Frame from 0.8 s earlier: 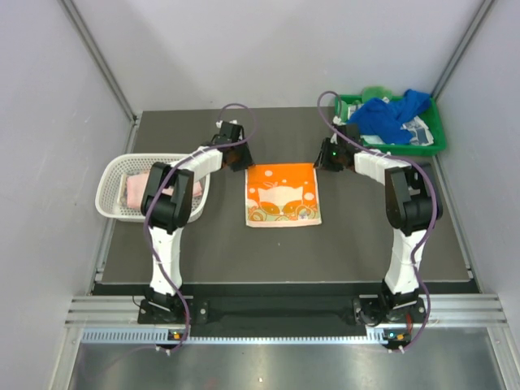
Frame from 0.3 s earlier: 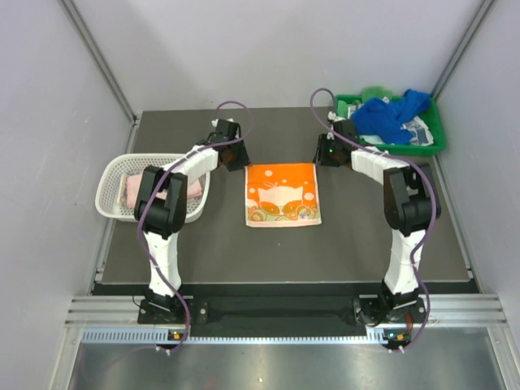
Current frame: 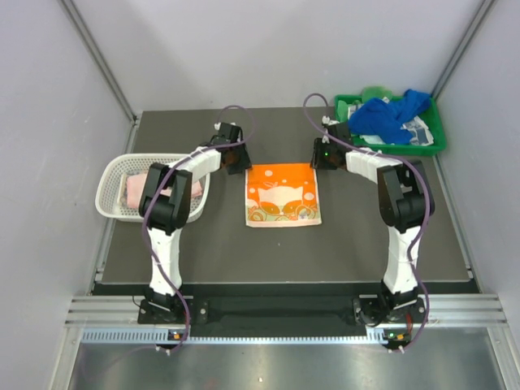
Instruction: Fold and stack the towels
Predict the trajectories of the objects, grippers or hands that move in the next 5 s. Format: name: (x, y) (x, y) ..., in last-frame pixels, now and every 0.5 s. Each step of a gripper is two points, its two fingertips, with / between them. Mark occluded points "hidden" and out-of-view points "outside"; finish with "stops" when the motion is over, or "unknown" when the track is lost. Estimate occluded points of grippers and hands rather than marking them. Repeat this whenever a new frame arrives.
orange patterned towel: (282, 195) (282, 195) (282, 195) (282, 186) (283, 183) (283, 189) (283, 193) stops
robot's left gripper: (242, 171)/(251, 168) (245, 167)/(251, 165) (249, 165)/(249, 165) (250, 154)/(250, 154) (251, 156)/(251, 156) (249, 166)/(249, 166) (248, 185)/(248, 185) (249, 190)/(249, 190) (246, 199)/(248, 199) (244, 184)/(248, 182) (254, 200)/(257, 199)
robot's right gripper: (311, 166)/(318, 166) (309, 165)/(316, 165) (312, 165)/(312, 165) (315, 156)/(315, 156) (318, 152)/(318, 152) (320, 174)/(320, 174) (319, 192)/(319, 192) (320, 195)/(320, 195) (318, 205)/(320, 205) (316, 197)/(322, 198) (304, 207)/(309, 208)

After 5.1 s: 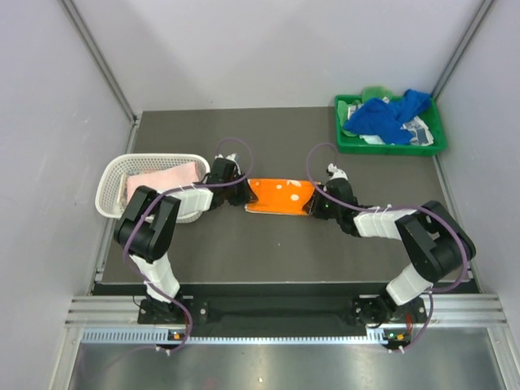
orange patterned towel: (283, 197) (284, 197) (287, 198) (289, 198) (280, 197) (246, 189) (196, 178) (177, 181) (166, 184) (161, 184) (161, 184)
robot's left gripper: (254, 200)/(257, 199) (240, 198)/(254, 193) (248, 202)/(261, 196) (259, 199)/(264, 197) (250, 197)/(250, 197) (220, 178)/(220, 178) (165, 178)/(165, 178) (137, 182)/(137, 182) (126, 195)/(145, 182) (149, 176)/(171, 163) (240, 184)/(266, 183)
robot's right gripper: (305, 207)/(309, 208) (308, 207)/(312, 208) (311, 207)/(315, 208) (313, 208)/(317, 209) (310, 205)/(321, 207) (310, 205)/(321, 206) (306, 207)/(317, 208) (304, 207)/(314, 208) (303, 210)/(313, 210) (298, 204)/(321, 204) (303, 186)/(328, 186)

